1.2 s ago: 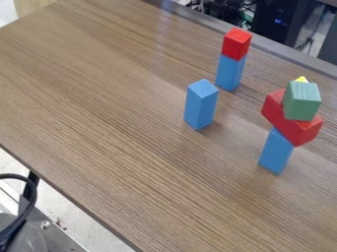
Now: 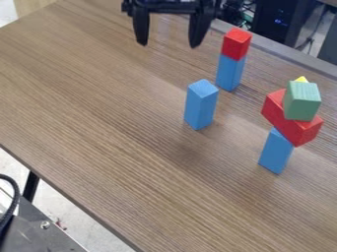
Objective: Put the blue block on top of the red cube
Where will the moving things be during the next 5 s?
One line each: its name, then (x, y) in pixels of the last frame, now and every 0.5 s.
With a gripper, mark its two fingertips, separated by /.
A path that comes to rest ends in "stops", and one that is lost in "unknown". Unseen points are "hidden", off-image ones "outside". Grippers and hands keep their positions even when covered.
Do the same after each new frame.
blue rectangular block: (201, 105) (201, 105) (201, 105) (201, 105) (201, 105) (201, 105) (201, 105) (200, 104) (208, 78) (227, 22) (236, 6)
black robot gripper: (143, 45)/(194, 47) (151, 66)/(199, 73) (162, 80)/(208, 92) (170, 79)/(212, 96) (171, 80)/(207, 100) (172, 87)/(204, 108) (174, 94)/(205, 115) (179, 97)/(206, 114) (191, 76)/(216, 88) (208, 21)/(236, 29) (222, 2)/(247, 11)

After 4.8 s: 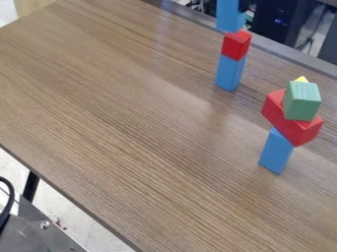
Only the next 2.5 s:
blue rectangular block: (232, 7) (243, 5) (244, 4) (240, 11) stops
black robot gripper: (217, 3)/(243, 12) (229, 1)/(253, 9) (231, 0)/(255, 8) (227, 6)/(250, 18) outside outside

